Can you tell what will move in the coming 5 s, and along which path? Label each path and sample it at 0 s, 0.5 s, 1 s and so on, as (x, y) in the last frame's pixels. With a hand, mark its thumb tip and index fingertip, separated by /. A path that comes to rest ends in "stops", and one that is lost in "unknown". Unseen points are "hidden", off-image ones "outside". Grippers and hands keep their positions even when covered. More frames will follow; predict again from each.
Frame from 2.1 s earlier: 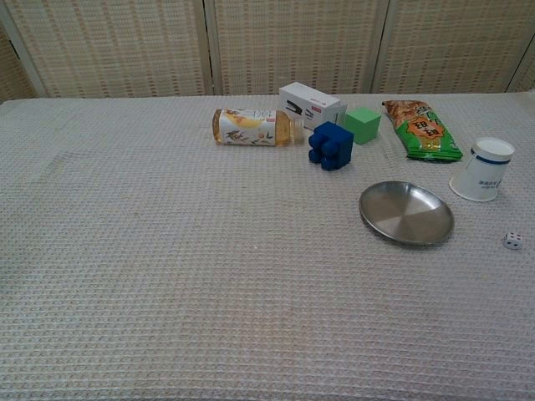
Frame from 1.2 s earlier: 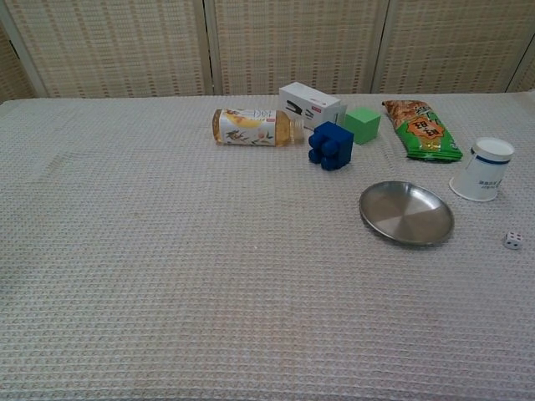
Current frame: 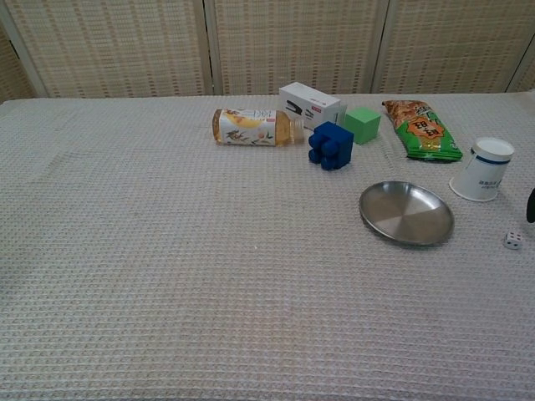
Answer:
small white die: (512, 241) (512, 241) (513, 240) (513, 240) (517, 239) (517, 239) (519, 240) (498, 230) (462, 200) (423, 200) (396, 212)
black five-fingered robot hand: (533, 245)/(530, 221) (526, 248)/(517, 226) (511, 247)/(503, 228) (509, 247)/(505, 232) (509, 242)/(512, 233) (517, 244)/(508, 229) (519, 247)/(512, 231) (498, 239)/(491, 223) (461, 209)/(456, 193) (453, 190)/(443, 167) (476, 160)/(466, 134)

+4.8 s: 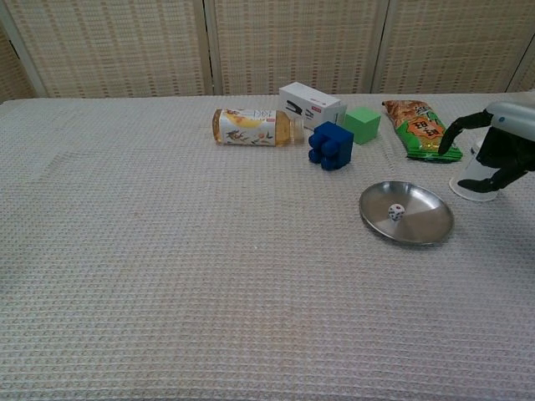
white paper cup: (482, 170) (482, 170) (482, 170) (483, 171) (486, 168) (454, 157) (430, 185) (421, 194) (413, 191) (423, 178) (416, 186)
round metal plate: (406, 213) (406, 213) (406, 213) (406, 213) (406, 213) (406, 213) (406, 213) (409, 209) (410, 201) stops
black five-fingered robot hand: (459, 183)/(441, 154) (502, 125)/(503, 105) (522, 160)/(512, 126) (509, 170)/(495, 136) (501, 172)/(490, 139) (473, 164)/(461, 127) (450, 189)/(436, 153) (437, 196)/(427, 161) (426, 197)/(418, 161) (435, 187)/(426, 150) (429, 194)/(419, 157)

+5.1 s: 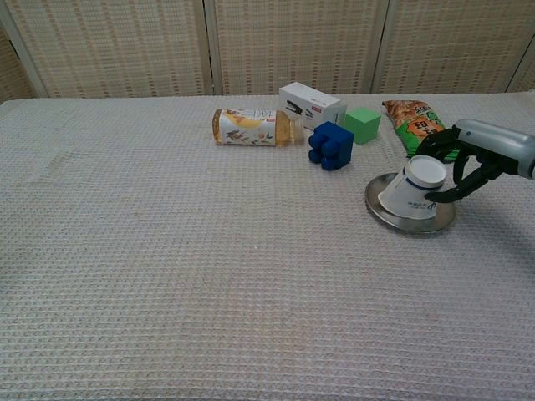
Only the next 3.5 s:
white paper cup: (414, 189) (412, 188) (415, 183) (412, 186) (436, 174) (490, 167) (509, 181) (505, 188)
black five-fingered robot hand: (426, 196)/(417, 160) (427, 195)/(415, 159) (429, 191)/(419, 154) (427, 194)/(416, 156) (452, 184)/(439, 144) (506, 176)/(497, 135) (529, 184)/(517, 144) outside

